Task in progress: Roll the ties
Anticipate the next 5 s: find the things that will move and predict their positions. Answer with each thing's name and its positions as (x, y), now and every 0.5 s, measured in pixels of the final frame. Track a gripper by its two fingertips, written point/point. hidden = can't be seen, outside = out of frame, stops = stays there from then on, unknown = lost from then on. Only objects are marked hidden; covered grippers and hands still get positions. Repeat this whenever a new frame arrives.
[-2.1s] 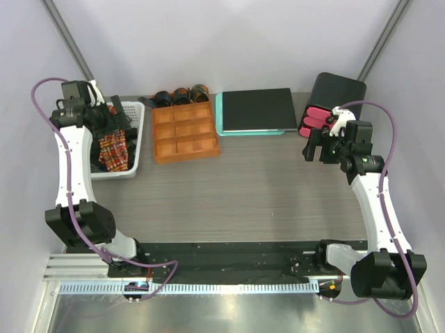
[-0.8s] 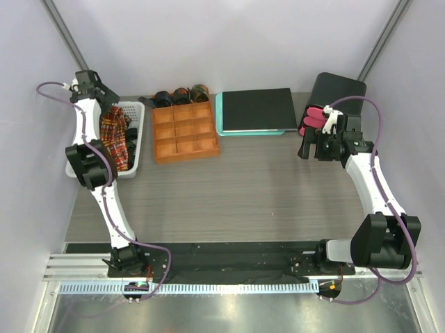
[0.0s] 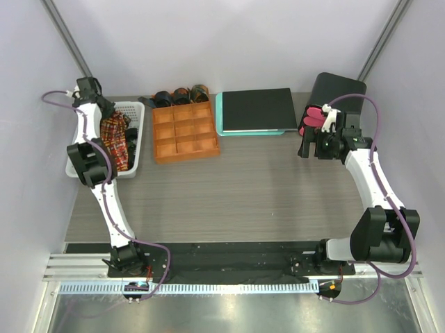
red plaid tie: (114, 141) (113, 122) (172, 102) (197, 129) (198, 161) (226, 191) (234, 193) (234, 193) (238, 191) (251, 185) (262, 186)
robot's left gripper: (113, 112)/(113, 112) (103, 81)/(103, 81) (174, 76)/(174, 76) (211, 113)/(211, 113) (202, 134)/(202, 134) (251, 178)/(264, 182) (182, 180)/(196, 189) (178, 195)/(191, 203) (188, 202)/(188, 202) (298, 158)/(298, 158) (233, 166)/(242, 172)
robot's right gripper: (299, 153)/(322, 154) (300, 148)/(323, 149) (301, 147)/(324, 146) (300, 151)/(324, 149) (299, 153)/(321, 151) (307, 158)/(329, 158) (291, 165)/(308, 161) (286, 167)/(303, 163) (287, 167)/(304, 163) (311, 144)/(329, 143) (308, 155)/(326, 153)

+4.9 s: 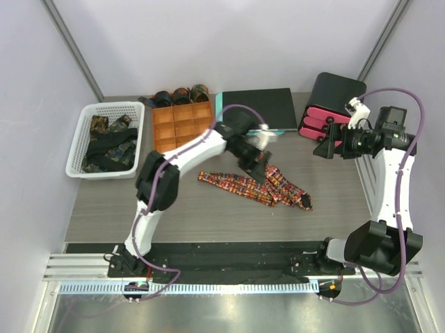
red plaid tie: (262, 187) (262, 185) (262, 185) (253, 186) (233, 191) (229, 192) (234, 196) (236, 200) (234, 202) (240, 205) (243, 205)
robot's left gripper: (256, 176)/(264, 182) (210, 160)/(218, 172) (207, 174)/(210, 189) (187, 186)/(187, 187) (165, 202)/(165, 204) (164, 200)/(165, 203) (159, 200)/(159, 201) (155, 199)/(156, 200) (153, 193)/(153, 194) (149, 195)/(157, 209) (170, 202)/(173, 212)
robot's right gripper: (314, 152)/(332, 151) (275, 171)/(290, 165) (272, 185)/(283, 179) (288, 185)/(288, 185) (280, 196)/(290, 185) (266, 209)/(271, 199) (300, 211)/(300, 211) (329, 219)/(329, 219) (337, 213)/(337, 213) (335, 222)/(339, 205) (315, 215)/(321, 200)

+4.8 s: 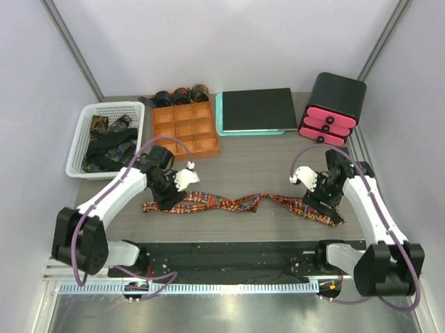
red plaid tie: (243, 205) (243, 205) (242, 205) (238, 201) (236, 198) (241, 202) (254, 203) (258, 203) (255, 205) (252, 206) (250, 206)
robot's left gripper: (167, 197)/(171, 209) (169, 207)/(171, 213) (169, 207)/(169, 207) (171, 194)/(171, 194) (166, 194)/(166, 195) (164, 194)/(169, 209) (226, 190)/(229, 206) (253, 203)/(253, 203) (256, 205)/(255, 218) (225, 178)/(233, 199) (180, 202)/(189, 221)
robot's right gripper: (320, 213)/(327, 198) (309, 229)/(314, 215) (315, 218)/(315, 218) (321, 203)/(321, 203) (330, 192)/(330, 192) (327, 222)/(331, 205) (294, 196)/(302, 188) (291, 194)/(300, 190) (291, 195)/(300, 190) (287, 207)/(296, 198) (264, 216)/(270, 195)

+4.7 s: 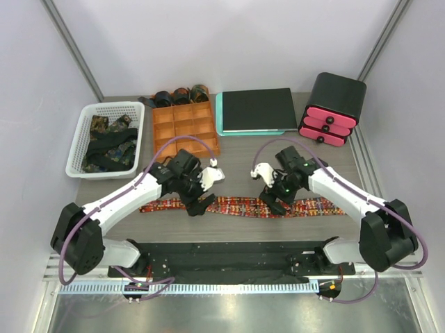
red plaid tie: (250, 207) (249, 205) (247, 204) (246, 203) (246, 203) (246, 204) (247, 204) (256, 202) (266, 201) stops
robot's left gripper: (196, 194)/(204, 213) (174, 200)/(183, 219) (168, 198)/(179, 215) (162, 198)/(169, 218) (160, 199)/(165, 220) (159, 197)/(165, 217) (159, 199)/(166, 217) (162, 198)/(165, 209) (167, 196)/(169, 206) (168, 180)/(177, 203) (168, 198)/(170, 220)
robot's right gripper: (273, 213)/(280, 196) (259, 219)/(263, 198) (261, 208)/(262, 203) (273, 213)/(274, 212) (258, 213)/(261, 190) (251, 216)/(254, 194) (251, 207)/(251, 201) (262, 208)/(263, 200) (271, 210)/(271, 192) (263, 206)/(264, 182) (267, 217)/(268, 196)

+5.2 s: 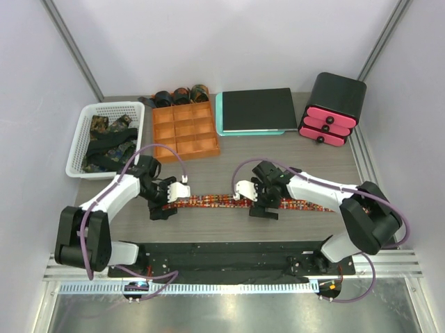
red plaid tie: (268, 203) (276, 200) (282, 196) (284, 195) (286, 194) (287, 195) (288, 195) (290, 195) (292, 194) stops
robot's left gripper: (167, 198)/(167, 218) (169, 197)/(169, 210) (182, 199)/(181, 209) (173, 194)/(174, 208) (174, 198)/(175, 215) (175, 197)/(175, 214) (179, 199)/(178, 211) (185, 198)/(185, 204) (198, 196)/(198, 203) (204, 199)/(203, 205) (208, 200)/(208, 206)
robot's right gripper: (268, 216)/(269, 194) (301, 215)/(302, 197) (328, 207)/(327, 191) (300, 196)/(302, 175) (223, 181)/(228, 180) (201, 195)/(203, 195) (203, 199)/(204, 199) (209, 199)/(210, 200) (209, 198)/(211, 199) (217, 190)/(226, 192) (219, 195)/(225, 198)

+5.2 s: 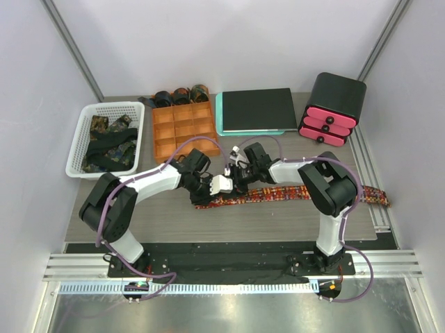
red plaid tie: (293, 194) (293, 193) (295, 193) (297, 193) (298, 193) (298, 193) (298, 193) (298, 193) (301, 193) stops
robot's left gripper: (208, 199)/(208, 206) (208, 198)/(209, 204) (198, 187)/(200, 201) (201, 193)/(201, 206) (212, 193)/(212, 200) (216, 198)/(216, 204) (215, 198)/(215, 204) (215, 198)/(215, 205) (208, 190)/(210, 204) (214, 192)/(216, 205) (218, 195)/(218, 200)
robot's right gripper: (217, 196)/(222, 199) (212, 198)/(215, 200) (214, 199)/(214, 199) (216, 200)/(216, 200) (216, 199)/(216, 199) (217, 199)/(219, 200) (217, 193)/(221, 196) (218, 198)/(218, 199) (227, 198)/(227, 198) stops

